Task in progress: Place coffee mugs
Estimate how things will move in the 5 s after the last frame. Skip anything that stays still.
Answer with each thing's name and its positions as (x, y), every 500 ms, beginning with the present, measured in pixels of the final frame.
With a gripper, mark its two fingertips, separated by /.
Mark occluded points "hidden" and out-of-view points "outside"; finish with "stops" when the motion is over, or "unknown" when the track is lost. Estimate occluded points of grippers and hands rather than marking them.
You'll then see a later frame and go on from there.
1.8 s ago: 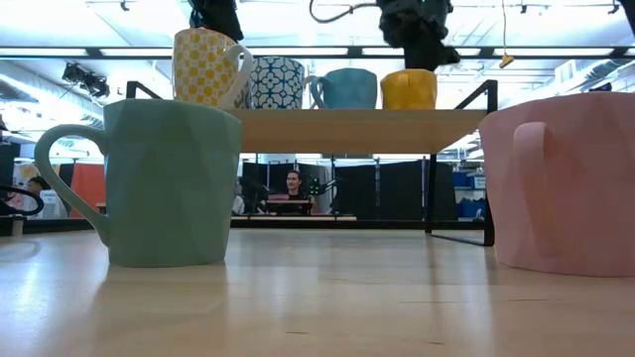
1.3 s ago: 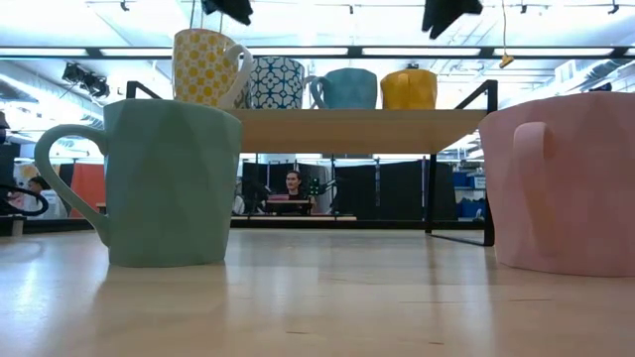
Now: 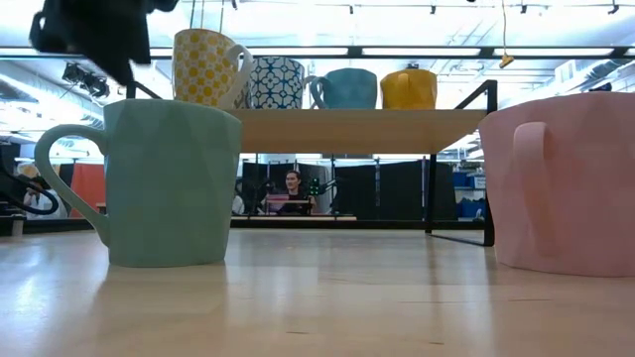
green faceted mug: (161, 181) (156, 181) (151, 181) (147, 180) (227, 108) (263, 81) (271, 82) (269, 92) (268, 97) (258, 108) (241, 125)
robot's left gripper: (134, 80)/(146, 60) (143, 131)/(156, 112) (135, 156)/(149, 140) (137, 168)/(147, 158) (192, 121)/(194, 119) (242, 102)/(244, 100) (242, 103)/(244, 101) (242, 106)/(244, 103) (245, 97)/(246, 94) (245, 101)/(248, 98) (212, 135)/(214, 133)
robot's right gripper: outside outside outside outside outside outside outside (336, 9)/(313, 24) (353, 22)/(328, 37) (337, 23)/(315, 37) (314, 18)/(296, 30)

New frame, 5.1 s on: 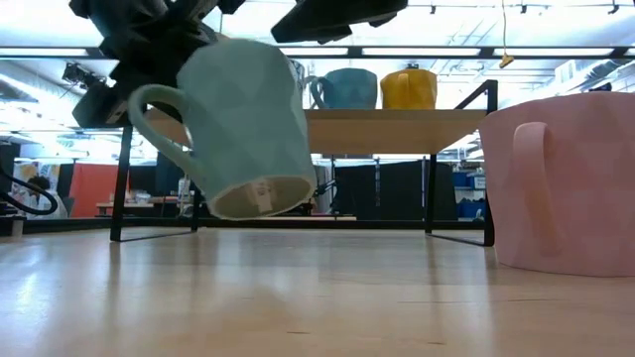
green faceted mug: (238, 129) (235, 147) (232, 165) (241, 177) (240, 175) (266, 176) (306, 119) (372, 44) (418, 44) (423, 68) (423, 72)
robot's left gripper: (217, 135)/(219, 133) (220, 142)/(222, 140) (216, 154)/(217, 153) (228, 142)/(238, 132) (223, 141)/(233, 130) (230, 131)/(240, 119) (222, 80)/(231, 65) (224, 69)/(232, 53) stops
robot's right gripper: (304, 15)/(289, 27) (288, 38)/(276, 46) (284, 108)/(272, 111) (313, 137)/(301, 138) (308, 134)/(301, 134) (315, 130)/(312, 130) (361, 93)/(361, 93) outside outside (457, 43)/(456, 43) (458, 46)/(454, 47)

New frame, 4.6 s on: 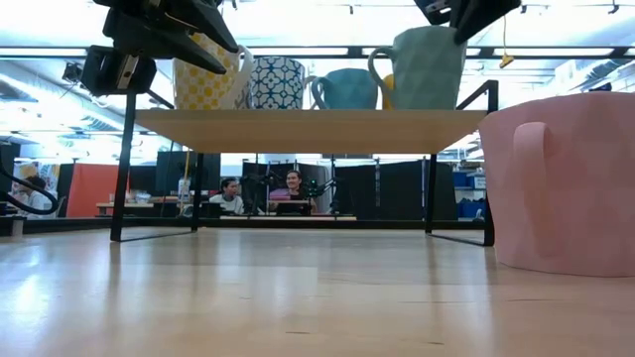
robot's right gripper: (457, 44)/(455, 45) (458, 46)/(454, 47) (461, 48)/(453, 50) (457, 53)/(445, 55) (460, 47)/(449, 49) outside outside outside outside outside outside/(613, 127)

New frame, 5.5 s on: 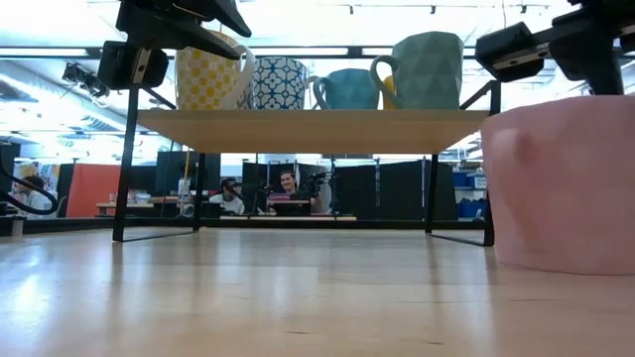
pink faceted mug: (573, 184) (531, 134) (357, 3) (312, 18) (324, 48) (340, 63) (350, 64) (352, 63) (349, 64) (349, 74) (348, 77)
robot's left gripper: (239, 54)/(246, 37) (235, 49)/(242, 31) (220, 38)/(227, 19) stops
robot's right gripper: outside/(633, 138) (609, 93)/(607, 93) outside outside (355, 33)/(355, 33) (372, 44)/(371, 44) (385, 44)/(385, 44) (392, 45)/(389, 45) (386, 43)/(383, 43) (387, 42)/(377, 43) (385, 43)/(374, 44)

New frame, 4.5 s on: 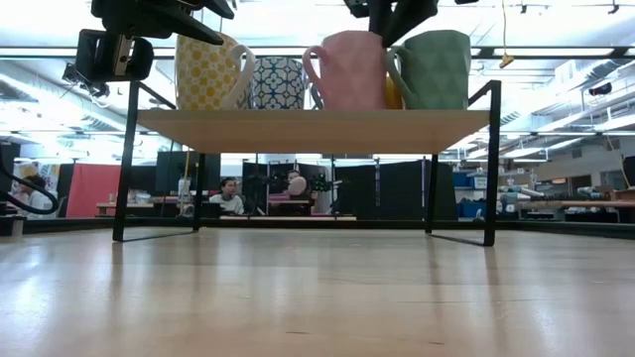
robot's left gripper: (221, 39)/(228, 19) (221, 39)/(228, 19) (221, 39)/(227, 19) (225, 42)/(231, 23) (262, 15)/outside outside outside stops
robot's right gripper: (387, 42)/(377, 43) (385, 43)/(374, 44) (396, 18)/(384, 17) outside outside outside outside outside outside outside outside

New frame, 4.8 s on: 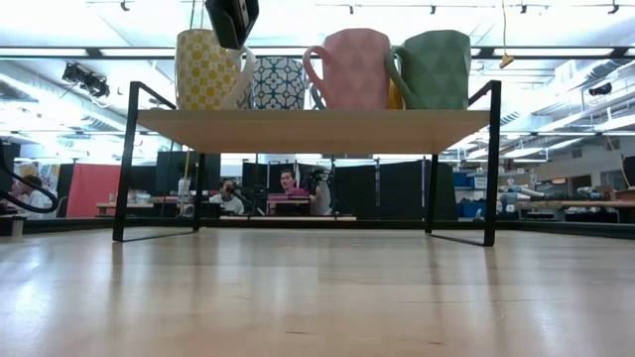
white mug with red floral pattern: hidden hidden hidden (621, 153) (611, 157) (613, 157) (606, 156) (596, 155) (589, 154) (585, 154) (576, 161)
robot's left gripper: outside outside outside outside outside outside (540, 13)/outside (533, 75)/(588, 46) (523, 92)/(565, 72) (533, 87)/(551, 78) (532, 87)/(551, 78)
robot's right gripper: outside outside outside (568, 90)/(565, 89) (570, 95)/(567, 95) (566, 98)/(563, 98) (565, 98)/(562, 98) (542, 103)/(539, 103) (535, 102)/(532, 102) stops

